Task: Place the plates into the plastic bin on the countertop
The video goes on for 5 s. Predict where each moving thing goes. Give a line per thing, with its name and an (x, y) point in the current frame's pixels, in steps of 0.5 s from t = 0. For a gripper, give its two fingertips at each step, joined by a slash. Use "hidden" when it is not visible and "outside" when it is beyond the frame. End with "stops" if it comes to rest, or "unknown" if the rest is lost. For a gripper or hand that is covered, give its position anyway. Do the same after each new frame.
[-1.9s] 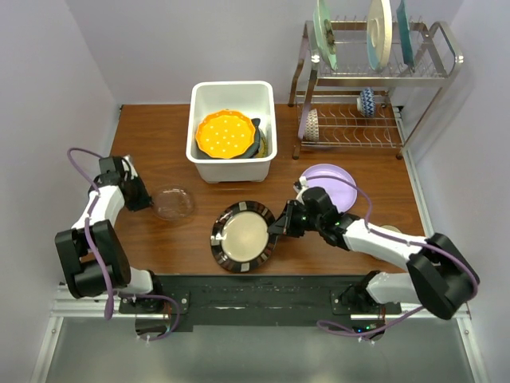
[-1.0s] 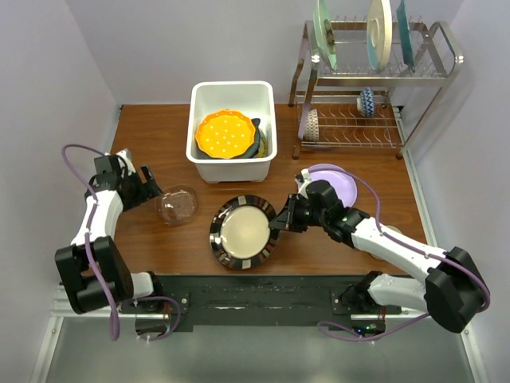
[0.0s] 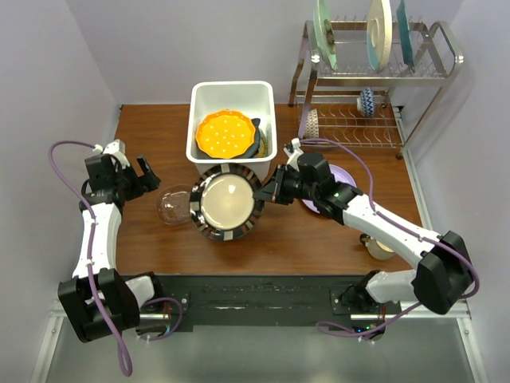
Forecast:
cream plate with dark striped rim: (227, 202) (224, 179) (226, 157) (226, 138) (226, 128) (224, 128) (225, 131) stops
robot's left gripper: (135, 190)/(159, 180) (137, 190)/(160, 181) (139, 191)/(162, 182) (140, 192)/(163, 183) (141, 192)/(165, 183) (142, 192)/(165, 183) (143, 191)/(166, 183) (143, 192)/(166, 183) (143, 192)/(166, 183) (144, 190)/(168, 182) (181, 193)/(203, 190)
robot's right gripper: (255, 195)/(255, 195) (254, 174)/(254, 174) (256, 156)/(256, 156) (254, 139)/(254, 139) (252, 127)/(252, 127) (250, 128)/(250, 128) (250, 131)/(251, 132) (252, 132)/(256, 138) (261, 126)/(268, 137) (269, 133)/(276, 142) (282, 149)/(293, 156)

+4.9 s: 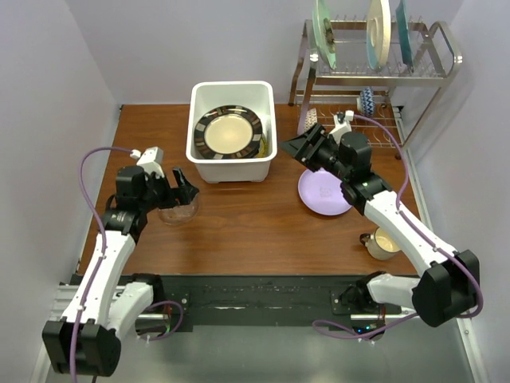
lavender plate: (328, 189) (328, 189) (328, 189) (328, 189) (328, 189) (330, 191) (335, 197) (333, 202) (323, 212) (315, 211) (306, 191)
robot's left gripper: (175, 192)/(198, 190) (222, 202)/(243, 204) (270, 204)/(292, 208) (297, 199)/(318, 203) (301, 201)/(321, 205) (299, 200)/(316, 201) (308, 199)/(308, 199) (307, 199)/(307, 199) (296, 208)/(296, 208) (284, 207)/(284, 207) (278, 190)/(278, 190)
robot's right gripper: (280, 144)/(290, 152) (290, 153)/(304, 161) (318, 150)/(331, 161) (335, 150)/(347, 162) (341, 153)/(352, 166) (342, 155)/(352, 168) (341, 158)/(351, 171) (340, 159)/(350, 172) (340, 160)/(349, 173) stops

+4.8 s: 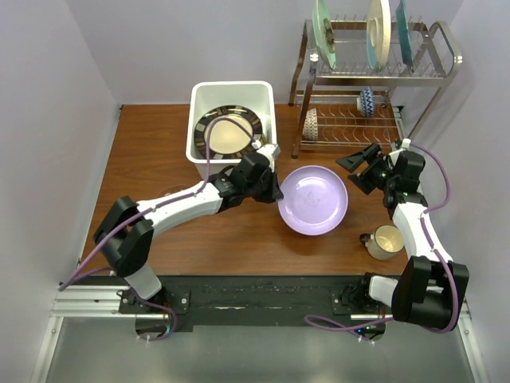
lavender plate: (312, 200) (297, 179) (282, 157) (270, 138) (256, 131) (245, 123) (235, 123) (230, 127) (229, 130) stops
robot's left gripper: (282, 196)/(282, 196) (265, 177)/(265, 177) (251, 159)/(251, 159) (239, 142)/(239, 142) (226, 135)/(226, 135) (216, 128)/(216, 128) (204, 129)/(204, 129) (201, 132)/(202, 132) (196, 137)/(214, 132) (180, 117)/(206, 112) (156, 128)/(182, 122)
robot's right gripper: (338, 160)/(348, 175) (338, 160)/(348, 174) (337, 161)/(347, 176) (337, 161)/(347, 176) (336, 164)/(346, 179) (335, 166)/(345, 181) (335, 168)/(345, 182) (335, 168)/(345, 182) (334, 170)/(345, 184) (330, 173)/(343, 185) (291, 176)/(307, 183)

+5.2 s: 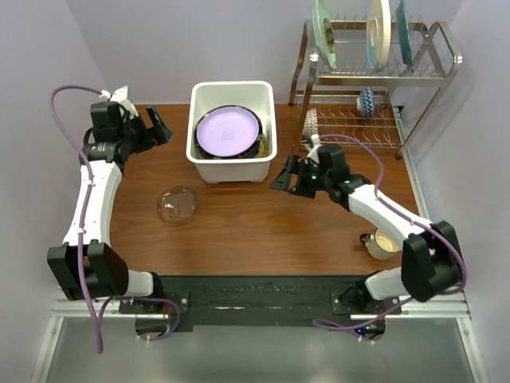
clear glass plate: (177, 205) (177, 205) (177, 205) (177, 205) (177, 205) (177, 205) (177, 206) (180, 209) (190, 208) (192, 202) (193, 191)
robot's left gripper: (147, 141)/(172, 133) (148, 151)/(171, 143) (145, 157)/(168, 148) (144, 157)/(166, 148) (146, 158)/(166, 149) stops
robot's right gripper: (270, 186)/(288, 191) (221, 203)/(240, 202) (199, 206)/(214, 204) (191, 210)/(206, 207) (197, 221)/(209, 218) (192, 213)/(203, 214) (192, 210)/(197, 211) (198, 211)/(198, 211) (213, 210)/(213, 210) (213, 202)/(213, 202) (216, 192)/(216, 192)

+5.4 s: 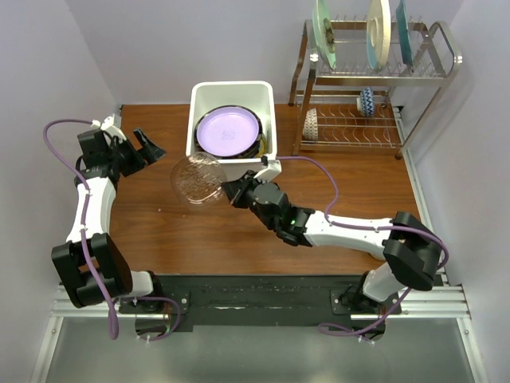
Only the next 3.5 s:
clear glass plate: (198, 181) (212, 148) (218, 129) (218, 127) (223, 130) stops
robot's left gripper: (145, 162)/(164, 152) (145, 163)/(165, 153) (146, 164)/(165, 154) (148, 164)/(166, 154) (149, 163)/(167, 153) (149, 163)/(167, 153) (149, 160)/(169, 152) (157, 154)/(183, 152)
robot's right gripper: (224, 183)/(224, 183) (238, 154)/(238, 154) (242, 132)/(242, 132) (241, 132)/(241, 132) (246, 131)/(249, 133) (243, 120)/(258, 126) (247, 111)/(270, 117) (281, 131)/(311, 132)

